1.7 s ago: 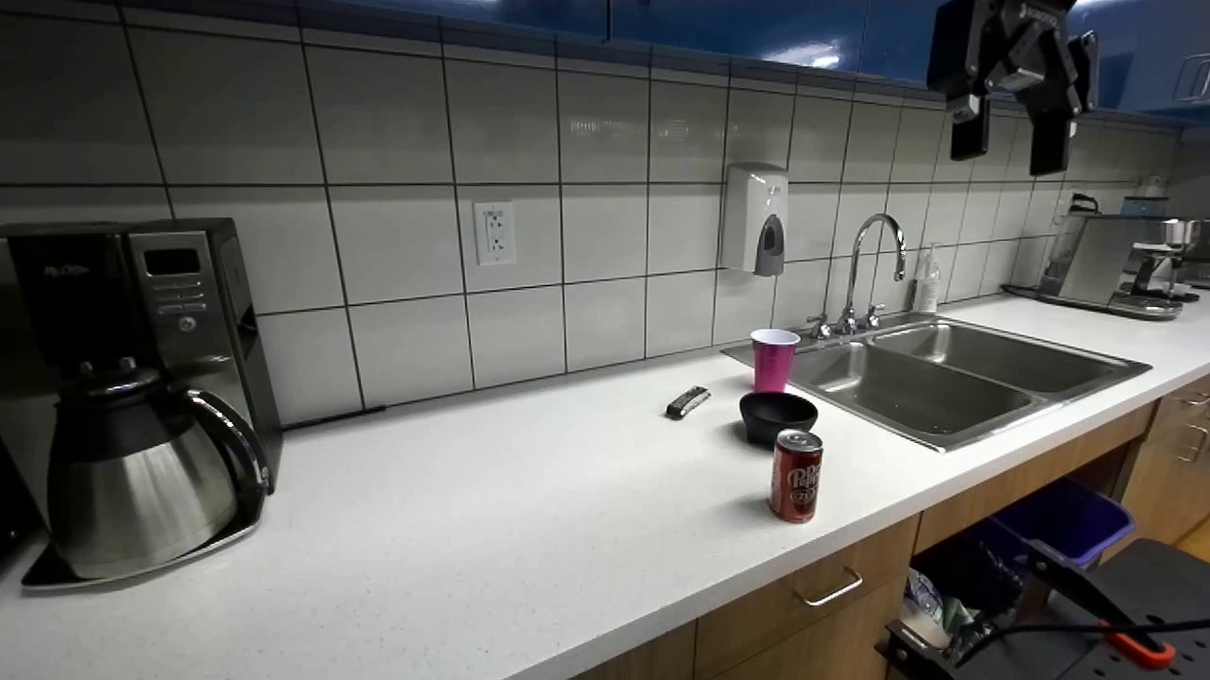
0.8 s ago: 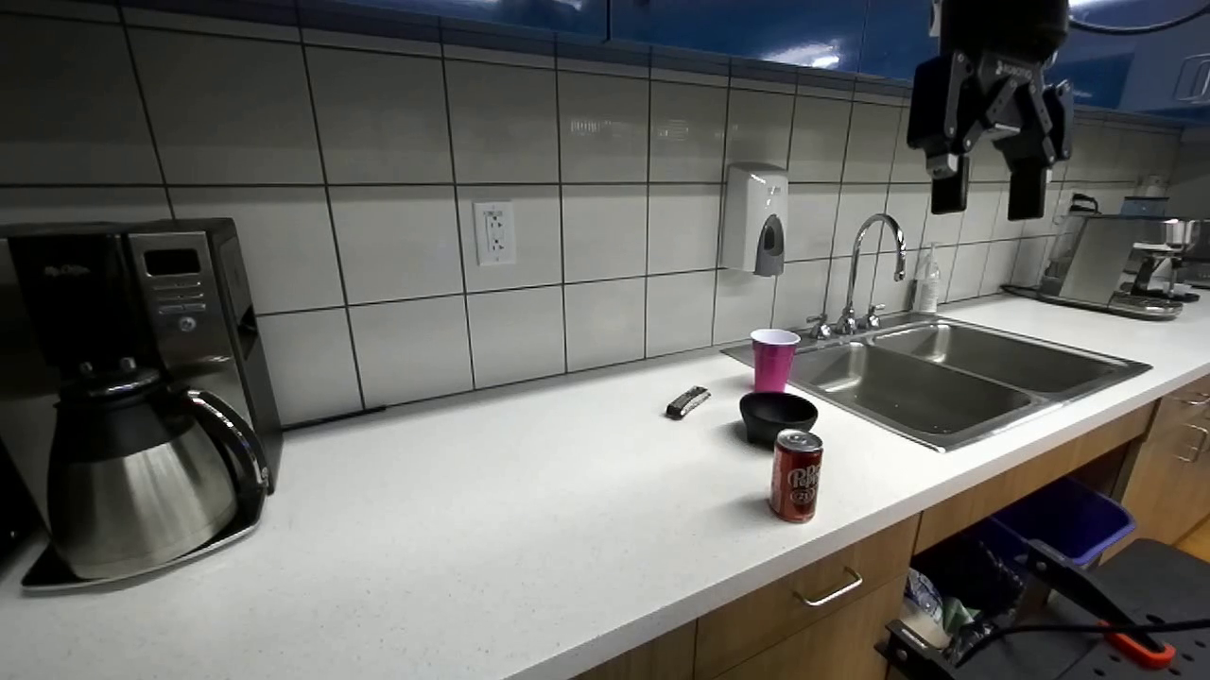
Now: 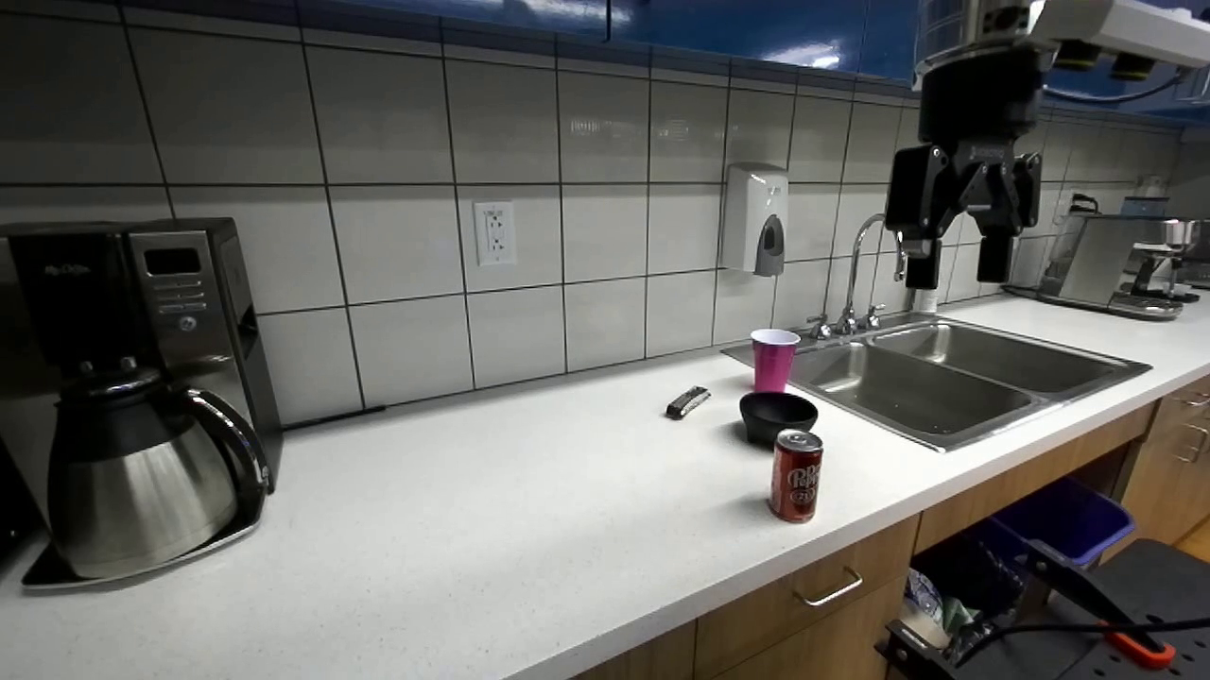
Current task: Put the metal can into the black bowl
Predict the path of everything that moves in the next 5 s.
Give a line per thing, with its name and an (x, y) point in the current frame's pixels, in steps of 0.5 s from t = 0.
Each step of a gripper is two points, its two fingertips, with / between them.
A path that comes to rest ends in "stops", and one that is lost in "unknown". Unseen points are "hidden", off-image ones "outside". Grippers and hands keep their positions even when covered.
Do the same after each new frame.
gripper: (984, 280)/(924, 288) (947, 281)/(889, 289) (928, 308)/(872, 320) (916, 346)/(864, 363) (895, 377)/(846, 397) (878, 407)/(831, 430) (874, 435)/(826, 460) (880, 451)/(829, 476) (870, 457)/(818, 481) (845, 456)/(794, 479) (830, 461)/(780, 483)

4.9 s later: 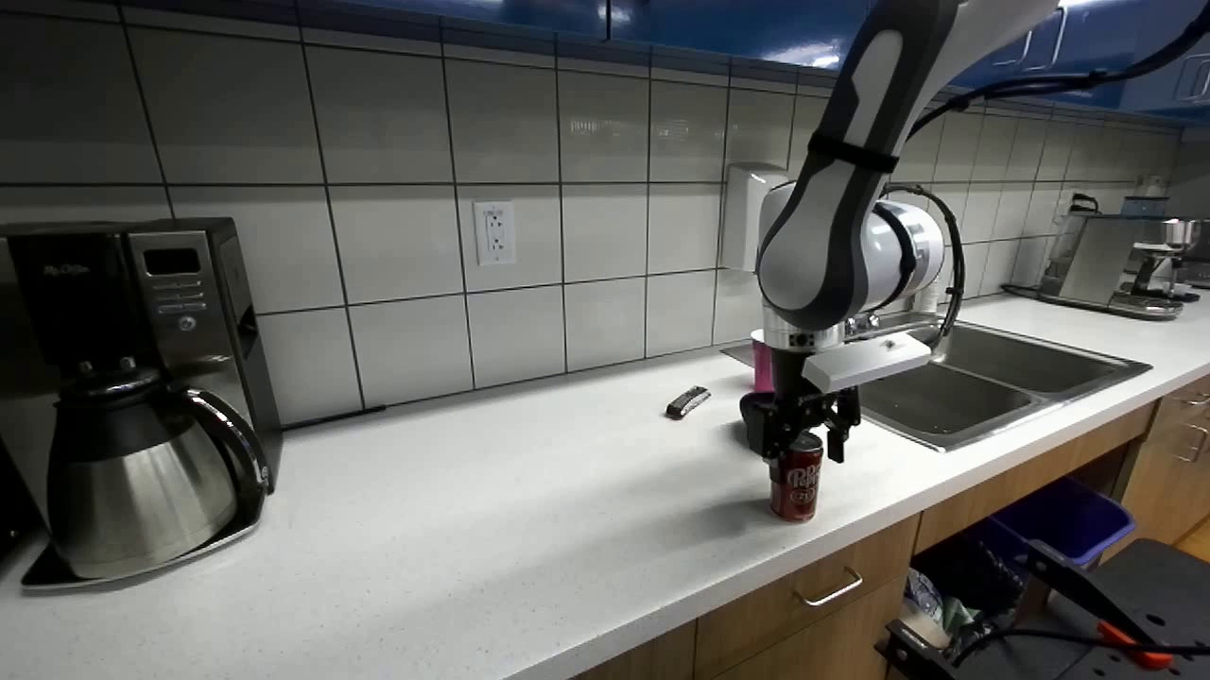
red soda can: (796, 476) (796, 476) (797, 476) (798, 470) (802, 438) (810, 408) (817, 391) (816, 381) (805, 374) (795, 375) (788, 391)
gripper: (831, 460)/(781, 482) (824, 461)/(774, 482) (817, 471)/(781, 486) (816, 469)/(782, 483) (822, 435)/(787, 448) (828, 400)/(792, 411) (844, 390)/(806, 398) (840, 383)/(801, 388) (830, 375)/(792, 380) (813, 373)/(777, 378) (804, 393)/(770, 399)

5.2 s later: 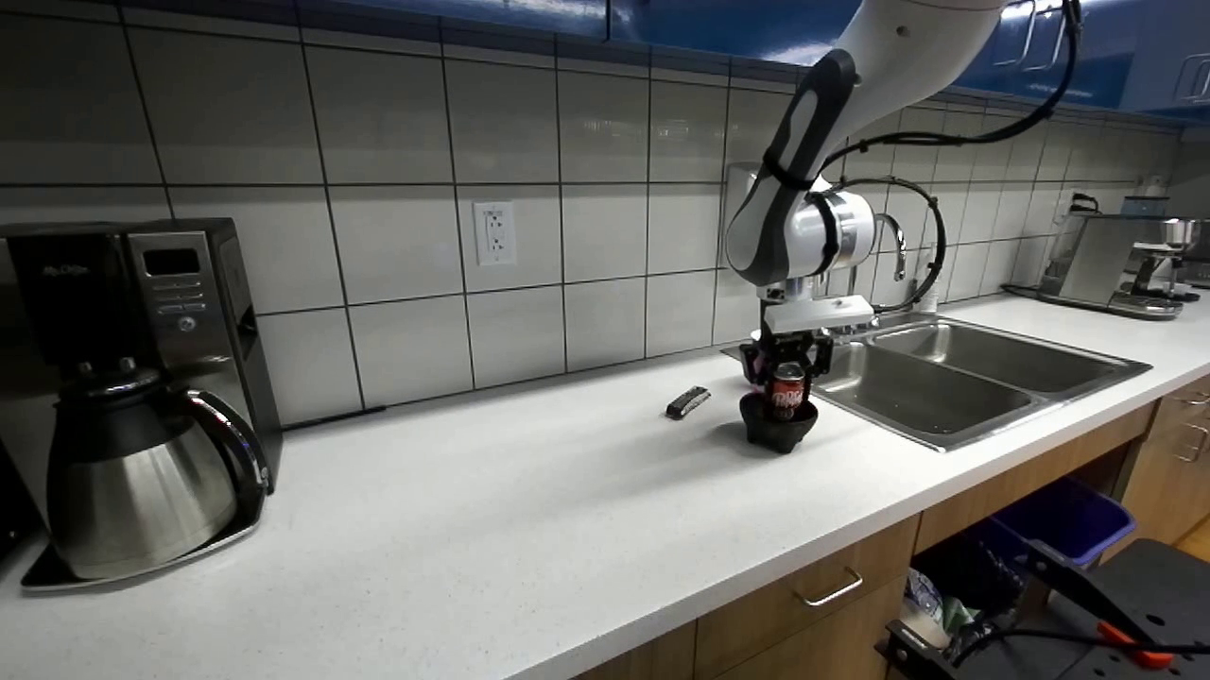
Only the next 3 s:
gripper: (803, 399)/(769, 405) (801, 402)/(766, 409) (809, 391)/(759, 400) (812, 377)/(762, 385) (831, 379)/(776, 387) (865, 388)/(807, 400) (890, 388)/(832, 408)

